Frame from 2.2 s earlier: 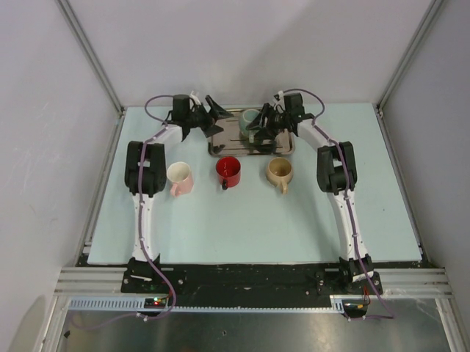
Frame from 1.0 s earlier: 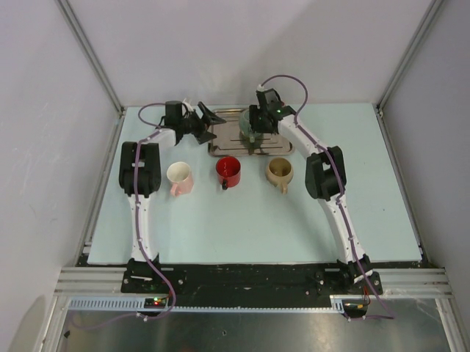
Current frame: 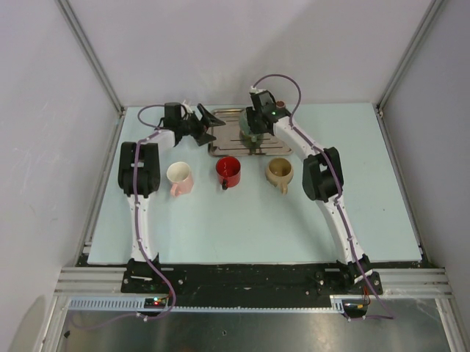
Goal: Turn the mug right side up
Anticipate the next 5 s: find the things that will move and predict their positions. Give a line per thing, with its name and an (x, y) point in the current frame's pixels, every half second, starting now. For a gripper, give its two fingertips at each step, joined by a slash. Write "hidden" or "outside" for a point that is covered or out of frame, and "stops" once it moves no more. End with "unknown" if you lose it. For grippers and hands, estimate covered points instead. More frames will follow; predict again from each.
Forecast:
green mug: (250, 123) (250, 123) (250, 123) (250, 123) (250, 123) (247, 124) (252, 112) (251, 107) (249, 106) (246, 105) (241, 106)
robot's left gripper: (216, 138)/(224, 124) (215, 140)/(223, 126) (215, 140)/(223, 126) (215, 140)/(223, 126) (215, 138)/(223, 124) (214, 138)/(222, 125) (215, 131)/(223, 118) (225, 105)/(230, 92) (233, 103)/(235, 89) (236, 107)/(238, 92) (239, 102)/(239, 89)
robot's right gripper: (251, 132)/(260, 130) (251, 132)/(259, 130) (249, 132)/(258, 131) (249, 133)/(258, 131) (252, 135)/(256, 134) (251, 135)/(254, 134) (255, 123)/(258, 124) (259, 111)/(261, 114) (254, 111)/(255, 114) (252, 111)/(254, 114) (243, 116)/(245, 119)

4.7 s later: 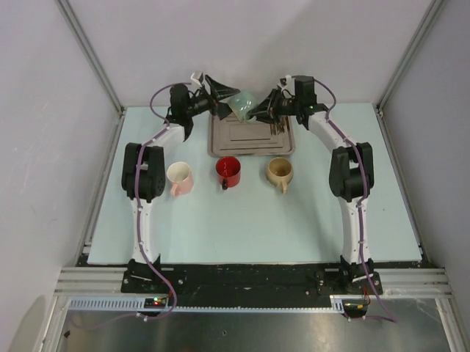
green mug: (243, 106) (239, 106) (239, 104) (240, 107) (239, 110) (239, 113) (239, 116) hidden (236, 119) stops
robot's left gripper: (239, 106)/(240, 91) (240, 103)/(239, 92) (241, 99)/(240, 95) (242, 100)/(242, 99) (242, 101)/(242, 100) (242, 102)/(242, 101) (240, 105)/(240, 104) (240, 108)/(240, 107) stops
robot's right gripper: (248, 115)/(249, 118) (243, 118)/(244, 121) (242, 117)/(243, 120) (242, 121)/(243, 123) (241, 116)/(245, 125) (249, 114)/(256, 120) (257, 121)/(272, 111) (247, 134)/(256, 116) (236, 142)/(241, 126) (237, 144)/(239, 131) (241, 136)/(242, 130)

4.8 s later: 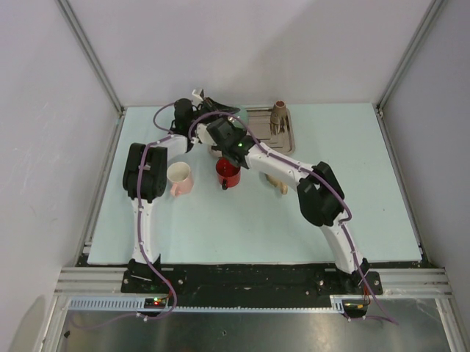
green mug: (236, 119) (236, 119) (236, 120) hidden hidden hidden hidden (249, 141) (262, 135) (276, 127) (290, 118)
robot's left gripper: (239, 111)/(239, 109) (239, 111)/(239, 109) (239, 112)/(239, 111) (238, 114)/(238, 110) (238, 117)/(238, 107) (237, 116)/(236, 102) (229, 110)/(227, 94) (218, 101)/(215, 86) (208, 99)/(207, 85) (197, 107)/(197, 93) (191, 108)/(192, 95)
robot's right gripper: (239, 140)/(242, 130) (241, 135)/(242, 131) (240, 137)/(241, 133) (240, 138)/(241, 134) (242, 140)/(243, 136) (244, 139)/(245, 135) (248, 139)/(250, 135) (253, 136)/(255, 132) (273, 132)/(276, 129) (280, 125)/(284, 122) (296, 110)/(300, 108)

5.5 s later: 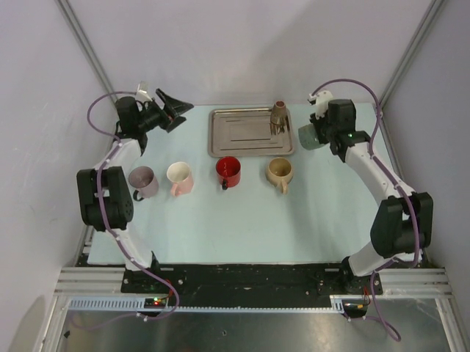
green mug: (311, 136) (317, 145) (322, 154) (323, 157) (324, 161) (321, 167) (321, 171) stops
robot's left gripper: (185, 118)/(192, 106) (176, 123)/(188, 115) (170, 132)/(184, 125) (170, 134)/(184, 128) (169, 133)/(183, 126) (169, 135)/(183, 129) (169, 135)/(183, 129) (168, 135)/(183, 130) (168, 135)/(183, 131) (169, 138)/(184, 138) (174, 144)/(188, 143)
robot's right gripper: (320, 132)/(324, 130) (328, 150)/(332, 149) (330, 151)/(334, 149) (330, 155)/(334, 154) (331, 175)/(335, 174) (329, 186)/(332, 184) (329, 194)/(335, 192) (328, 194)/(345, 186) (312, 136)/(332, 127) (283, 105)/(300, 99) (274, 117)/(292, 109)

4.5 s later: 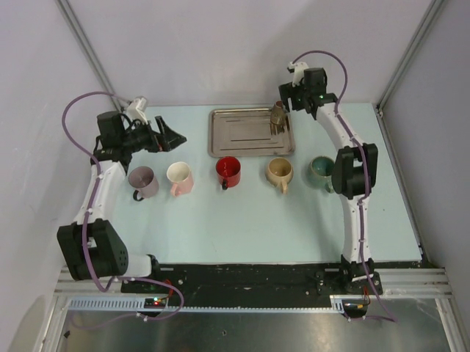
small brown patterned mug: (278, 114) (278, 114) (278, 115) (278, 115) (278, 115) (277, 121) (275, 128) (273, 132) (272, 132) stops
robot's right gripper: (282, 107)/(299, 100) (274, 116)/(292, 108) (268, 109)/(285, 100) (269, 112)/(285, 104) (272, 108)/(284, 102) (273, 109)/(283, 104) (271, 117)/(281, 112) (268, 127)/(278, 122) (265, 131)/(279, 125) (264, 135)/(277, 128) (265, 135)/(276, 130)

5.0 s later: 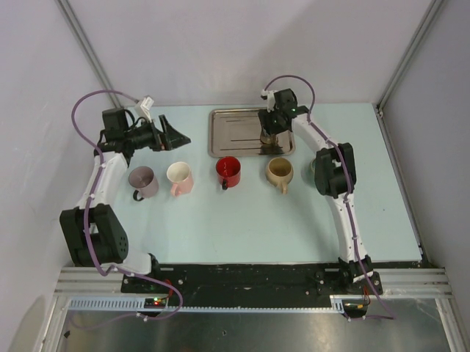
small brown patterned mug: (269, 132) (273, 118) (283, 101) (273, 114) (267, 117) (265, 119) (263, 121) (261, 123) (261, 125) (258, 128) hidden
robot's left gripper: (177, 140)/(190, 140) (193, 124)/(206, 125) (216, 110)/(228, 114) (237, 107)/(247, 114) (246, 112)/(254, 119) (251, 116)/(256, 121) (255, 121)/(255, 121) (257, 124)/(257, 124) (257, 131)/(257, 131) (249, 131)/(249, 131) (243, 134)/(243, 134)
robot's right gripper: (265, 135)/(276, 130) (270, 117)/(281, 117) (282, 98)/(287, 104) (274, 108)/(274, 118) (270, 111)/(267, 121) (263, 115)/(261, 125) (262, 115)/(259, 125) (265, 116)/(263, 127) (273, 117)/(274, 126) (282, 121)/(293, 119) (268, 145)/(279, 127)

